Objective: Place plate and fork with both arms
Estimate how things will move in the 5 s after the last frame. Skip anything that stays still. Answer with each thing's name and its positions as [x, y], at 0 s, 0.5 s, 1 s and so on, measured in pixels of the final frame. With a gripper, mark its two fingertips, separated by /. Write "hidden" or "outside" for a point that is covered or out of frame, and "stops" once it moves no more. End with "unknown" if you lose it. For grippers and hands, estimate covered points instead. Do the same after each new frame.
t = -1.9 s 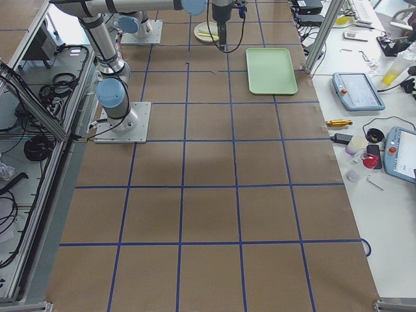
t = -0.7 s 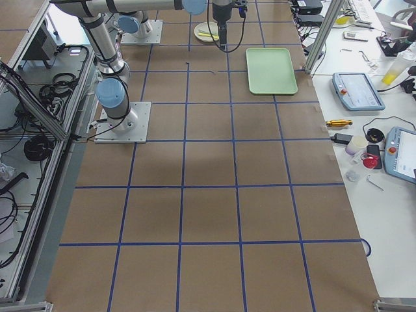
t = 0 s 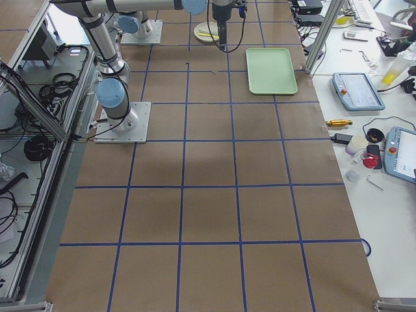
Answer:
white round plate: [209, 32] [209, 32] [209, 32] [209, 32] [209, 32] [209, 31] [210, 31] [214, 30] [224, 29] [240, 32] [256, 38]
yellow plastic fork: [209, 35] [209, 35] [209, 35] [209, 35] [209, 35] [210, 35] [210, 35] [214, 34] [224, 33] [240, 37] [256, 42]
pale green spoon: [209, 31] [209, 31] [209, 31] [209, 31] [209, 31] [210, 31] [210, 31] [213, 30] [223, 30] [239, 33] [255, 39]
robot's left gripper: outside/[224, 1] outside/[224, 1] outside outside/[217, 7] [212, 12]/[212, 19] [209, 20]/[209, 25] [209, 24]/[209, 24] [213, 20]/[213, 21] [221, 17]/[221, 18] [235, 21]/[235, 21] [252, 30]/[252, 30]

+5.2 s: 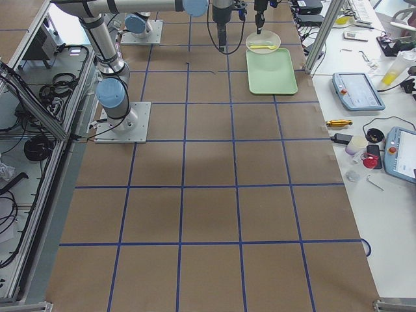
white round plate: [263, 42] [268, 53] [273, 63] [273, 65] stops
yellow plastic fork: [263, 47] [268, 57] [273, 67] [273, 69] stops
pale green spoon: [261, 43] [266, 53] [271, 63] [271, 66] stops
robot's left gripper: [258, 34]/[258, 34] [266, 46]/[266, 46] [268, 53]/[268, 53] [267, 56]/[267, 56] [267, 56]/[267, 56] [267, 54]/[269, 57] [259, 38]/[263, 42] [238, 13]/[240, 19] outside/[226, 2] outside outside

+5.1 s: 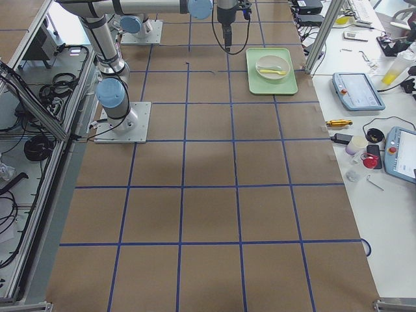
robot's right gripper: [227, 39]/[228, 52] [250, 44]/[253, 56] [267, 54]/[270, 65] [272, 60]/[275, 71] [270, 61]/[272, 71] [267, 65]/[269, 73] [267, 67]/[268, 73] stops

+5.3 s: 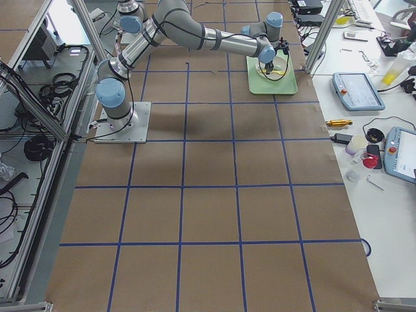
yellow plastic fork: [272, 72] [272, 72] [272, 72] [272, 72] [272, 72] [273, 71] [275, 72] [274, 77] [274, 83] [274, 87] [274, 88]
robot's right gripper: [266, 69]/[268, 74] [267, 69]/[268, 74] [267, 69]/[268, 75] [266, 70]/[267, 75] [266, 72]/[266, 75] [266, 71]/[267, 73] [270, 73]/[271, 75] [270, 83]/[271, 85] [268, 86]/[269, 89] [266, 81]/[268, 88] [256, 63]/[259, 75]

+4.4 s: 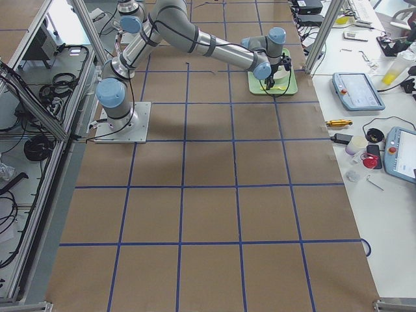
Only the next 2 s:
robot's right gripper: [266, 84]/[268, 89] [260, 66]/[263, 78] [237, 51]/[239, 63] [222, 42]/[224, 54] [220, 39]/[222, 51]

